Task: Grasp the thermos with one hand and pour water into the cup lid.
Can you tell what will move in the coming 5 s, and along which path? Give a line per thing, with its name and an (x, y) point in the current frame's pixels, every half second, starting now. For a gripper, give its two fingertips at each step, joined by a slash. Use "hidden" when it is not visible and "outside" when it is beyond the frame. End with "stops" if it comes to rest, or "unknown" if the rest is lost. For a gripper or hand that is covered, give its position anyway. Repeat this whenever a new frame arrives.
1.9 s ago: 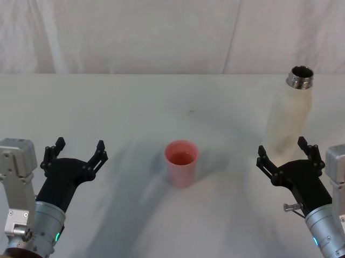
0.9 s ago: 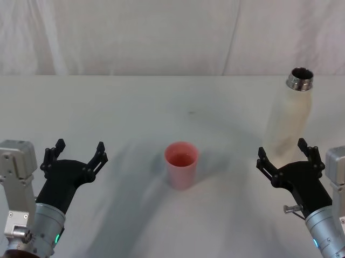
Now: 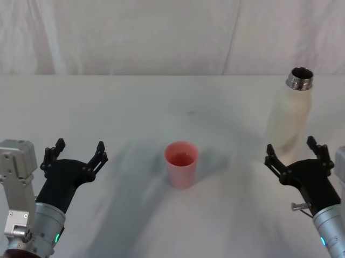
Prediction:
white thermos bottle: (288, 119) (288, 119) (288, 119) (288, 119) (288, 119) (288, 120) (288, 120) (287, 119) (286, 117) (284, 105) (275, 97)
robot's right gripper: (269, 142)/(308, 135) (277, 133)/(316, 126) (275, 130)/(312, 126) (275, 125)/(311, 121) (274, 120)/(310, 117) (272, 117)/(307, 113) (268, 114)/(303, 110) (267, 114)/(302, 109) (268, 114)/(301, 110) (264, 103)/(299, 95) (252, 96)/(288, 80)

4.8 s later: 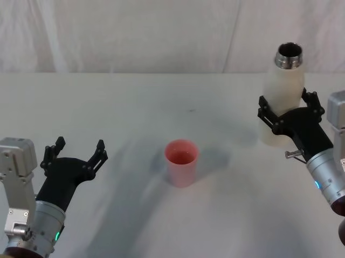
white thermos bottle: (282, 96) (264, 99) (249, 103) (246, 113) (244, 122) (241, 125) (239, 127) (238, 126) (241, 122) (243, 119) (244, 118)
robot's right gripper: (260, 95)/(295, 84) (238, 104)/(271, 81) (229, 116)/(256, 87) (227, 126)/(247, 96) (223, 137)/(238, 107) (220, 140)/(233, 111) (219, 145)/(228, 116) (219, 143)/(226, 115) (223, 138)/(229, 111) (225, 136)/(230, 108) (226, 135)/(230, 108)

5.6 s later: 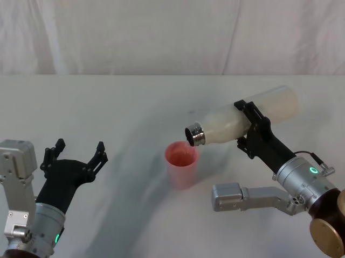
white thermos bottle: (245, 116) (245, 115) (245, 113) (245, 112) (246, 113) (246, 113) (243, 112) (242, 108) (247, 100) (253, 92) (260, 92)
robot's right gripper: (226, 133)/(231, 106) (226, 132)/(230, 105) (226, 132)/(230, 105) (227, 131)/(231, 104) (228, 130)/(232, 103) (228, 130)/(232, 103) (224, 129)/(231, 101) (219, 124)/(232, 94) (222, 112)/(242, 82) (231, 101)/(260, 72) (238, 101)/(271, 76)

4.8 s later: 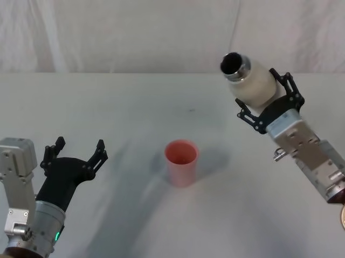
white thermos bottle: (256, 88) (265, 99) (274, 111) (282, 120) (287, 120) (290, 117) (292, 117) (293, 118) (293, 120) stops
robot's right gripper: (235, 99)/(267, 73) (243, 104)/(278, 82) (253, 113)/(288, 96) (262, 118)/(296, 107) (268, 115)/(302, 107) (270, 114)/(304, 108) (273, 114)/(306, 108) (274, 115)/(308, 109) (275, 115)/(308, 109) (274, 115)/(309, 109) (276, 116)/(311, 110)

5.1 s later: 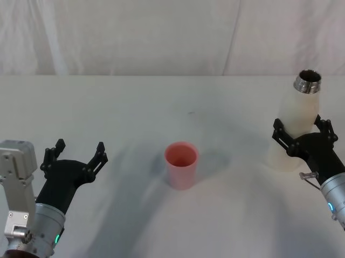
robot's right gripper: (276, 116)/(311, 110) (277, 119)/(312, 113) (280, 122)/(316, 115) (283, 126)/(320, 119) (282, 138)/(319, 130) (264, 148)/(300, 140) (253, 151)/(289, 142) stops

